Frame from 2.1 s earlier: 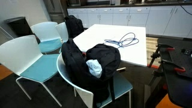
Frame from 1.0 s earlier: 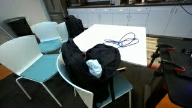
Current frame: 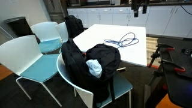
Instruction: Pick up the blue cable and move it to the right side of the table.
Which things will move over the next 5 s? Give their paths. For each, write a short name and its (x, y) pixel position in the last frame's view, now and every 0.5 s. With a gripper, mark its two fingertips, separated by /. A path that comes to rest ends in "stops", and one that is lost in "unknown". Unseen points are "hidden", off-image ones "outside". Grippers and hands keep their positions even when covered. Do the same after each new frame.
blue cable: (123, 41) (123, 41) (123, 41) (123, 41) (123, 41) (123, 40) (121, 39) (121, 34) (127, 25) (133, 20) (134, 18)
gripper: (143, 14)/(136, 17) (133, 33)/(123, 35) (127, 45)/(117, 44) (125, 48)/(115, 47) (122, 48)/(114, 46) (118, 47)/(116, 47) (121, 42)/(120, 42) (128, 27)/(127, 27) (143, 5)/(143, 5) outside outside

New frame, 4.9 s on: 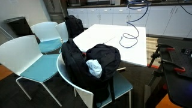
blue cable: (134, 18) (131, 17) (126, 15) (126, 15) (125, 13) (124, 12) (121, 14) (120, 15) (118, 23) (117, 30) (116, 35)
gripper: outside outside outside outside outside outside outside outside (126, 7)/(126, 7) (126, 12)/(126, 13) (119, 33)/(119, 34)

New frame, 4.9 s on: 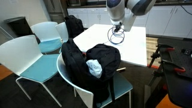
gripper: (120, 29)/(119, 30) (121, 31)/(120, 36) (126, 14)/(122, 23) (127, 12)/(121, 18) (125, 13)/(117, 17) (119, 17)/(111, 17) (117, 19)/(109, 19) (115, 24)/(108, 23) (114, 26)/(107, 25) (115, 25)/(108, 24) (112, 27)/(105, 26)

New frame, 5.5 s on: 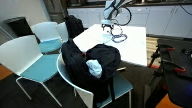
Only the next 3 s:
blue cable: (118, 35) (118, 35) (115, 35) (115, 30) (115, 28) stops
gripper: (111, 31)/(104, 30) (110, 32)/(105, 32) (108, 32)/(107, 31) (113, 21)/(112, 21) (121, 18)/(118, 17) (120, 14)/(114, 13) (120, 8)/(113, 8)

